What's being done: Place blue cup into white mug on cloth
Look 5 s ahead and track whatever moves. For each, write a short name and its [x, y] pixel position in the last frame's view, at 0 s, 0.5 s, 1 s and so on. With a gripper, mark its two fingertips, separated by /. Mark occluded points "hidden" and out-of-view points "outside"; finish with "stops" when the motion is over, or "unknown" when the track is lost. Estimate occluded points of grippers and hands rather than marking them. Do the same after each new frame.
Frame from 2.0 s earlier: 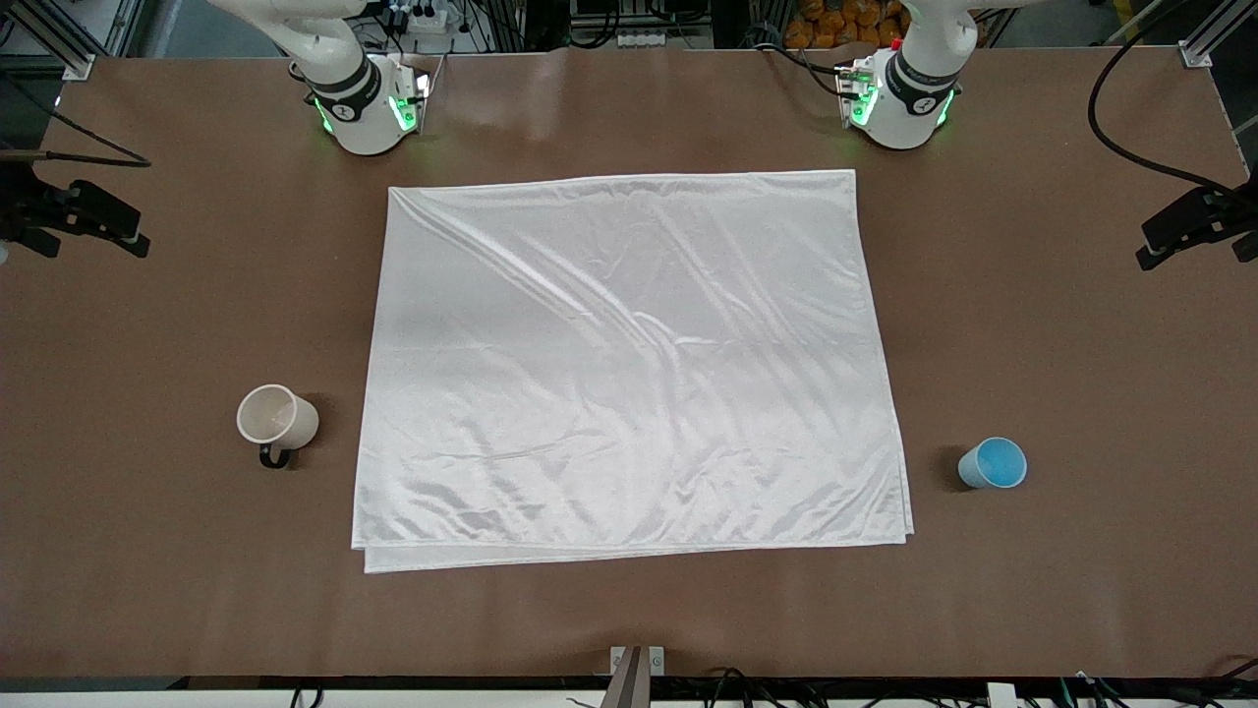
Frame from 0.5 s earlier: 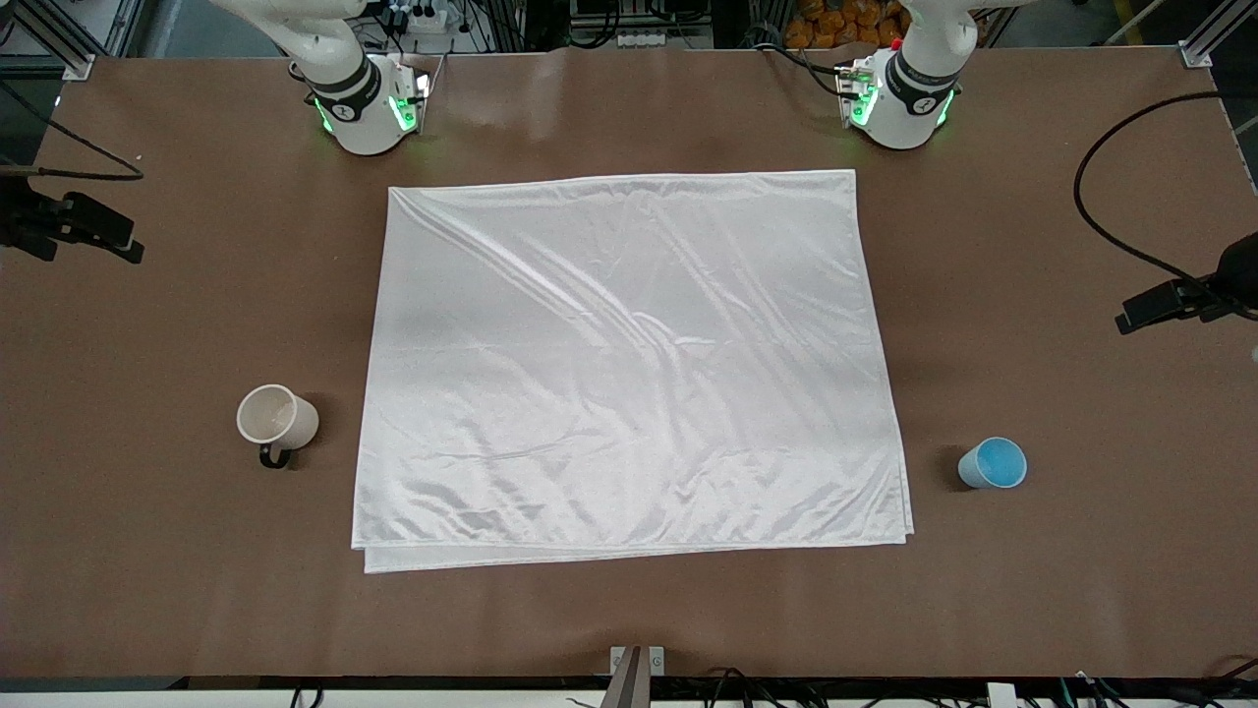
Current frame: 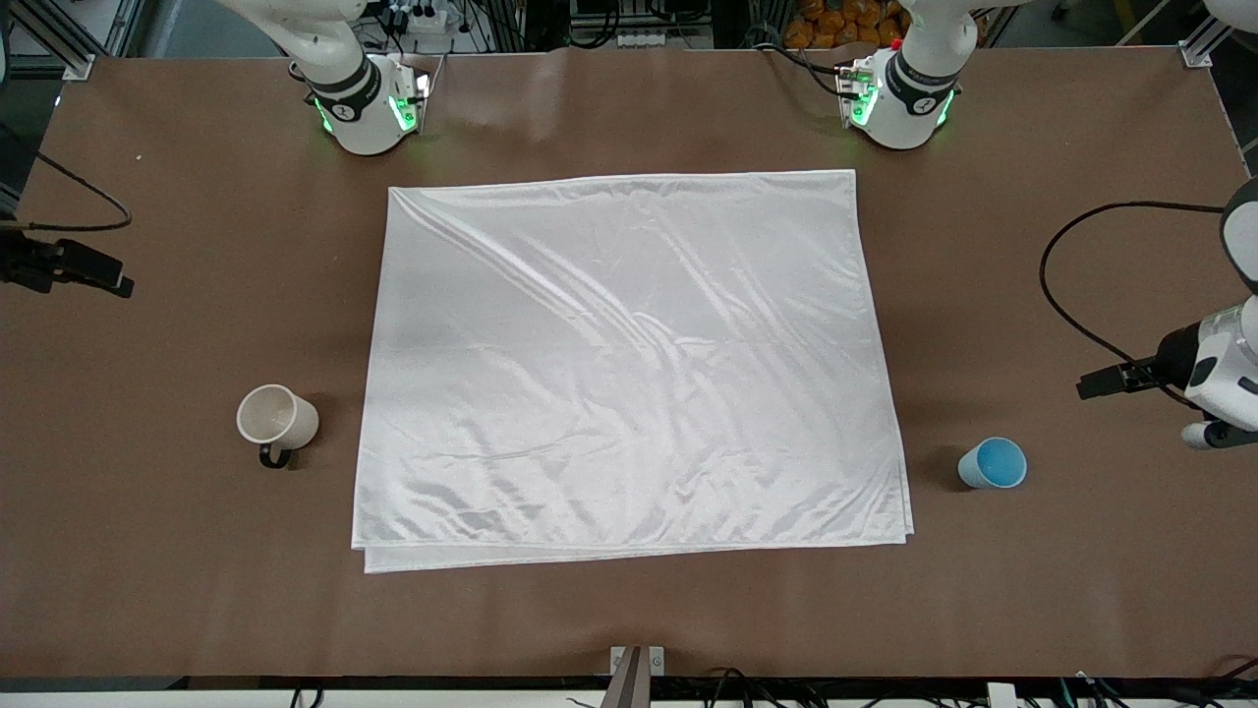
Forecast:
blue cup: [993, 464] [993, 464] [993, 464] [993, 464] [993, 464] [993, 465] [994, 466] [994, 468] [999, 472] [1010, 479] [1017, 481]
robot's left gripper: [1084, 393]/[1147, 380] [1054, 433]/[1113, 421] [1032, 459]/[1089, 449] [1013, 470]/[1067, 460] [998, 471]/[1052, 461] [997, 470]/[1046, 460] [1009, 466]/[1019, 464] [1013, 468]/[1015, 468] [1017, 472]/[1019, 472] [1031, 479]/[1033, 479] [1035, 483]/[1037, 483]
robot's right gripper: [56, 286]/[129, 290] [109, 348]/[173, 352] [146, 387]/[205, 390] [173, 406]/[229, 410] [201, 420]/[255, 422] [220, 429]/[273, 430] [227, 438]/[279, 439] [236, 444]/[287, 446] [244, 446]/[292, 448] [271, 450]/[282, 451] [277, 452]/[287, 452]

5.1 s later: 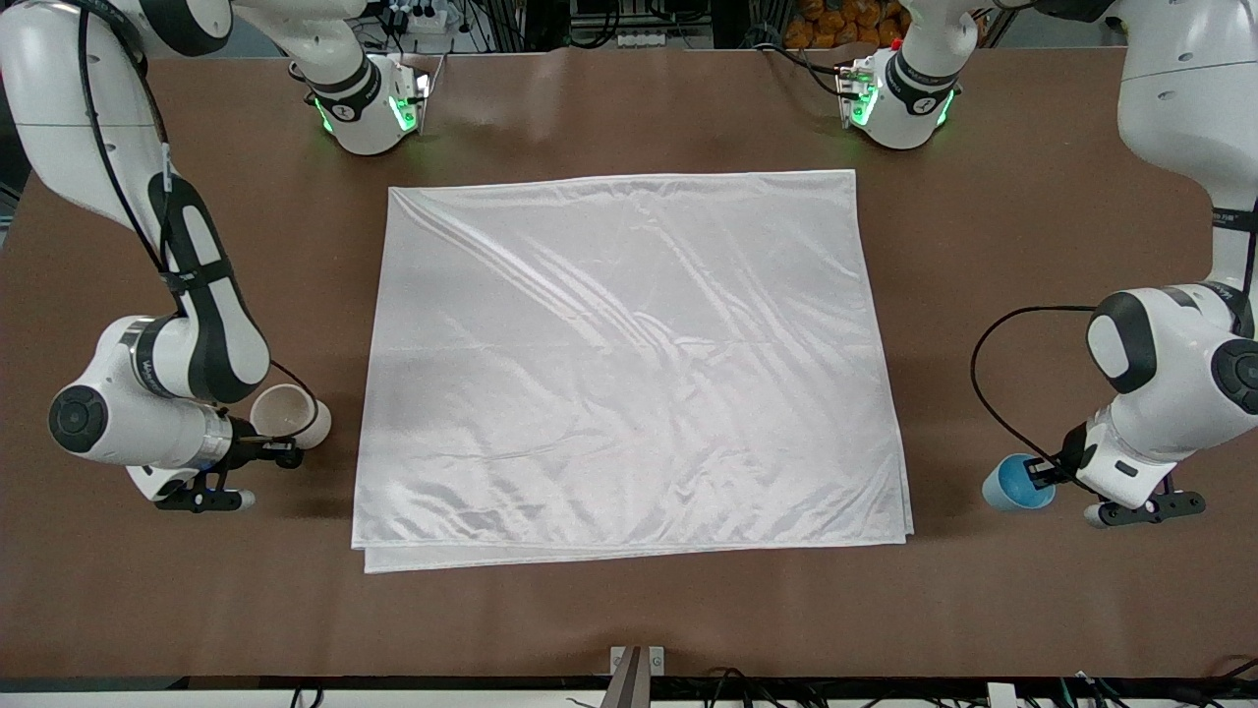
white mug: [289, 419] [303, 419] [385, 411] [447, 394] [509, 377] [568, 361] [607, 353] stops
blue cup: [1018, 482] [1018, 482] [1010, 482] [1015, 481] [1019, 480] [1015, 478] [979, 469] [949, 463] [897, 450] [809, 415] [718, 378]
robot's left gripper: [1038, 484]/[1041, 484] [1038, 484]/[1041, 483] [1031, 483]/[1033, 483] [1031, 483]/[1033, 483] [1033, 483]/[1035, 483] [1041, 481]/[1043, 481] [996, 470]/[998, 470] [973, 463]/[975, 463] [918, 449]/[921, 449] [826, 411]/[829, 410] [741, 372]/[744, 372]
robot's right gripper: [283, 453]/[293, 453] [295, 454]/[305, 454] [382, 447]/[393, 448] [442, 437]/[453, 437] [490, 427]/[501, 427] [566, 403]/[578, 403] [600, 391]/[611, 391] [602, 392]/[619, 391] [582, 397]/[634, 398] [505, 444]/[557, 453] [405, 478]/[456, 489]

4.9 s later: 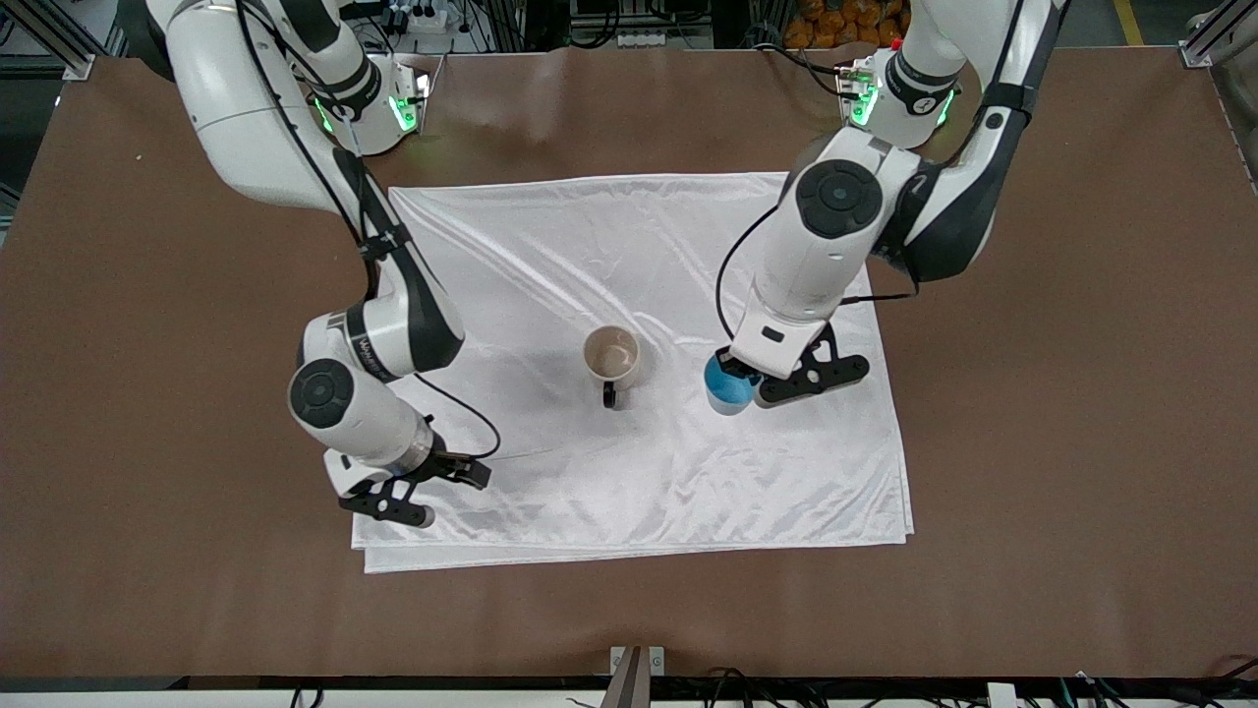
blue cup: [729, 382] [672, 362] [646, 360] [628, 355] [614, 349] [608, 347] [604, 349] [615, 352] stops
robot's left gripper: [753, 379]/[755, 378] [696, 356]/[698, 356] [665, 355]/[667, 354] [651, 348]/[653, 348] [639, 343]/[641, 343] [628, 337]/[630, 336] [612, 341]/[625, 338] [604, 367]/[659, 356] [750, 382]/[823, 371] [943, 335]/[1031, 319] [1045, 323]/[1134, 305]
robot's right gripper: [428, 472]/[480, 483] [316, 492]/[369, 498] [268, 486]/[321, 489] [235, 450]/[293, 451] [206, 398]/[267, 398] [176, 350]/[241, 349] [146, 331]/[214, 330] [132, 311]/[203, 316] [127, 278]/[200, 283] [105, 244]/[182, 249] [105, 247]/[182, 252]

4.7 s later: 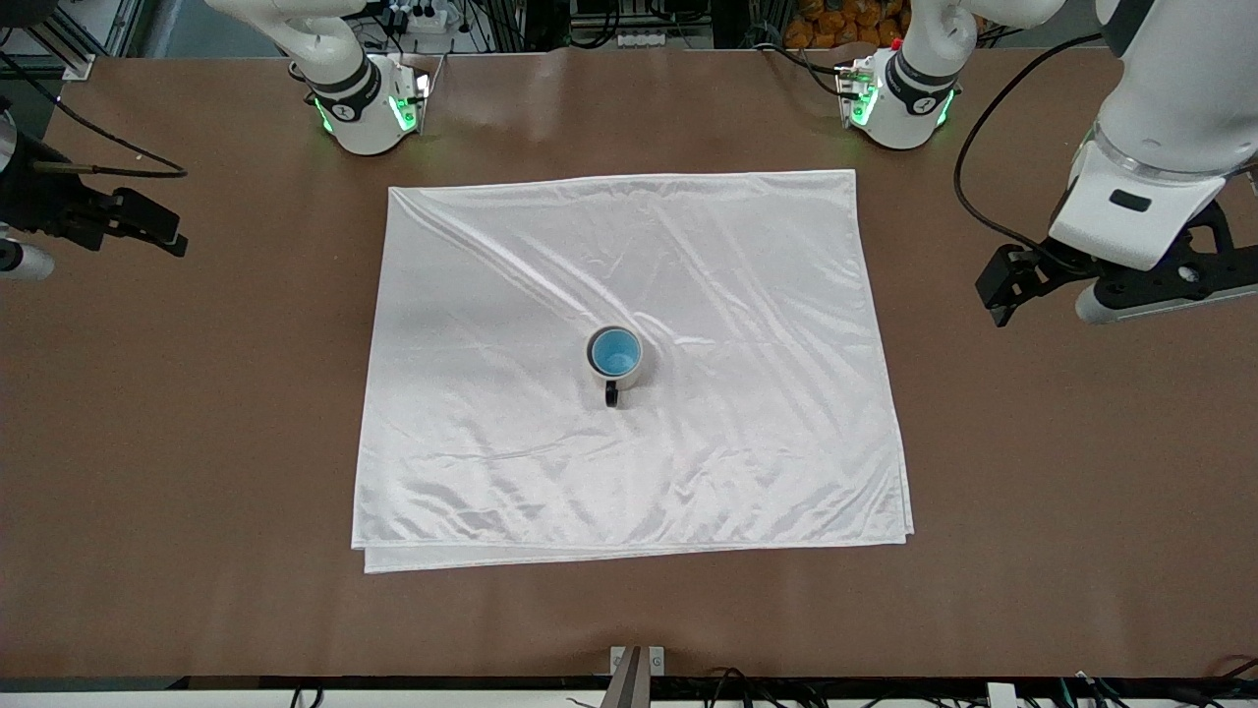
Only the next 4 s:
robot's left gripper: [998, 322]/[1089, 304] [1095, 306]/[1177, 290] [1118, 262]/[1190, 246] [1102, 266]/[1173, 250] [1103, 266]/[1176, 250] [1106, 284]/[1182, 268] [1105, 291]/[1182, 277] stops

